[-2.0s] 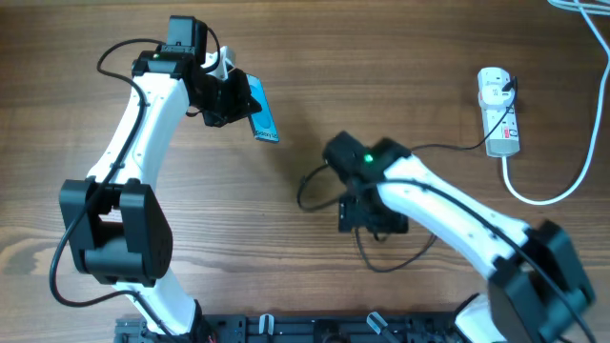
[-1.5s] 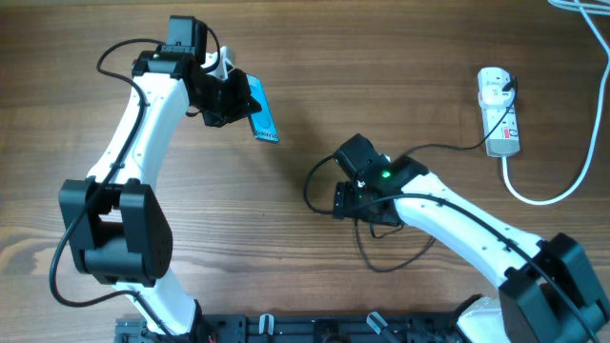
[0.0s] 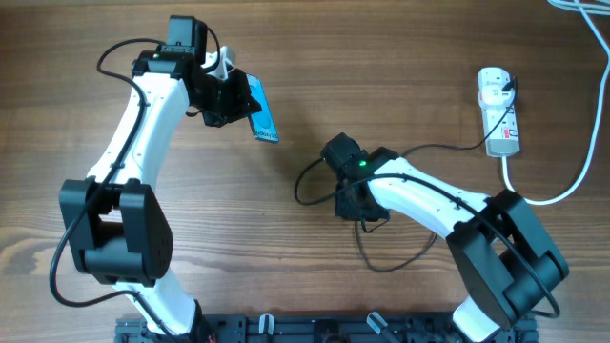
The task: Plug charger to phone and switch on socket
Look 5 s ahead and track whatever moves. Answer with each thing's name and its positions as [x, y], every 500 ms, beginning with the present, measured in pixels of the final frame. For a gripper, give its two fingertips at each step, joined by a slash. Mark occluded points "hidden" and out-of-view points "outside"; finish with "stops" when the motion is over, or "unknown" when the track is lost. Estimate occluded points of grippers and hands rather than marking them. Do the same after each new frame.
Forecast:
blue-screen smartphone: [261, 109] [261, 109] [261, 109] [291, 101] [340, 88] [361, 100] [368, 107] [373, 111] stops
black charger cable plug: hidden hidden hidden hidden [337, 205] [356, 184] [361, 173] [361, 171] stops
robot's left gripper: [258, 110]/[258, 109] [258, 110]/[258, 109] [258, 110]/[258, 109] [261, 108]/[262, 108] [340, 91]/[340, 91] [362, 105]/[363, 105] [364, 108]/[364, 108] [374, 116]/[374, 116] stops
robot's right gripper: [353, 213]/[361, 214] [355, 214]/[358, 214] [353, 214]/[358, 214] [355, 218]/[356, 218] [340, 220]/[340, 220] [353, 198]/[353, 198] [358, 187]/[358, 187] stops

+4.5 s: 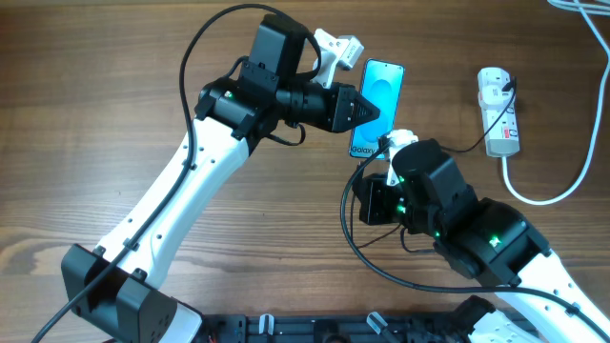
blue-screen smartphone: [376, 109] [375, 107] [377, 107] [377, 107] [372, 104] [370, 103] [372, 106] [371, 105] [369, 103] stops
robot's right gripper: [355, 186]/[356, 185] [356, 184]/[357, 184] [357, 184]/[357, 184] [361, 180]/[361, 180] [353, 183]/[354, 183] [353, 182]/[353, 182] [354, 181]/[354, 181] [353, 179]/[353, 179] [354, 178]/[355, 178] [354, 175]/[354, 175] [352, 170]/[352, 170]

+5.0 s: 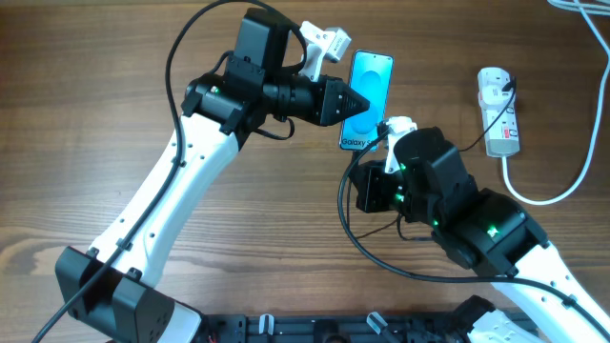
blue-screen smartphone: [366, 100] [366, 100] [360, 108] [354, 119] [350, 129] [345, 134] [338, 139] [332, 142] [327, 146] stops
black charger cable plug: [356, 159] [356, 158] [350, 165] [345, 171] [341, 175] [337, 174] [332, 177] [328, 181] [324, 184] [323, 188] [324, 190]
robot's left gripper: [365, 106]/[366, 106] [365, 105]/[365, 105] [362, 109]/[362, 109] [354, 125]/[354, 125] [347, 128]/[347, 128] [346, 138]/[346, 138] [336, 143]/[336, 143] [333, 147]/[334, 147] [323, 148]/[331, 147] [313, 151]/[329, 149] [290, 144]/[329, 138]
robot's right gripper: [352, 170]/[352, 170] [352, 169]/[353, 169] [345, 170]/[380, 168] [340, 186]/[386, 186] [324, 189]/[368, 198] [324, 189]/[369, 198] [324, 189]/[369, 198] [325, 191]/[370, 200] [327, 194]/[372, 203] [330, 199]/[375, 208] [339, 203]/[385, 212]

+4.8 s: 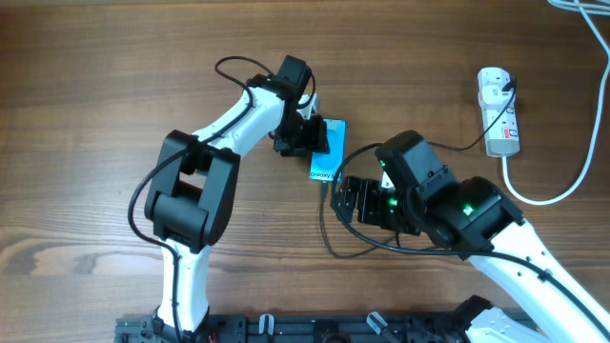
robot's left gripper: [308, 154]/[329, 152] [224, 110]/[272, 99] [210, 121]/[259, 111] stops
robot's right gripper: [333, 202]/[378, 212] [349, 194]/[397, 205] [353, 181]/[400, 197] [524, 89]/[562, 134] [576, 81]/[603, 125] [542, 104]/[567, 141] [521, 110]/[549, 143] [515, 111]/[543, 142] [512, 108]/[543, 137] [510, 109]/[541, 138] [511, 132]/[546, 164]

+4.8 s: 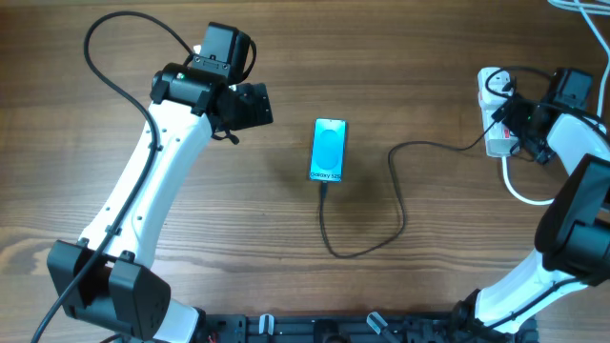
robot's right gripper: [502, 116]/[533, 146] [479, 121]/[525, 150] [432, 169]/[489, 179] [439, 162]/[493, 172] [428, 176]/[480, 169] [435, 176]/[488, 171] stops

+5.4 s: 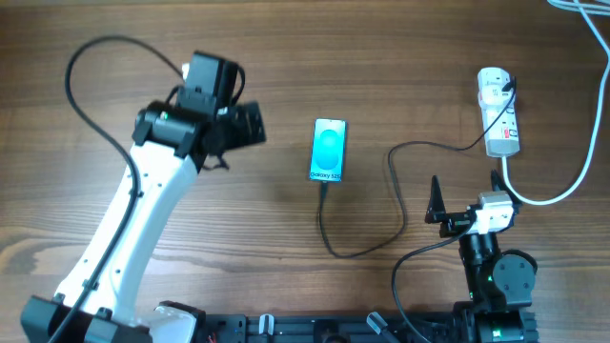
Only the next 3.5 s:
robot's left gripper: [203, 135]/[253, 124] [214, 168]/[256, 172] [187, 177]/[234, 186] [171, 180]/[220, 183] [159, 181]/[210, 182] stops

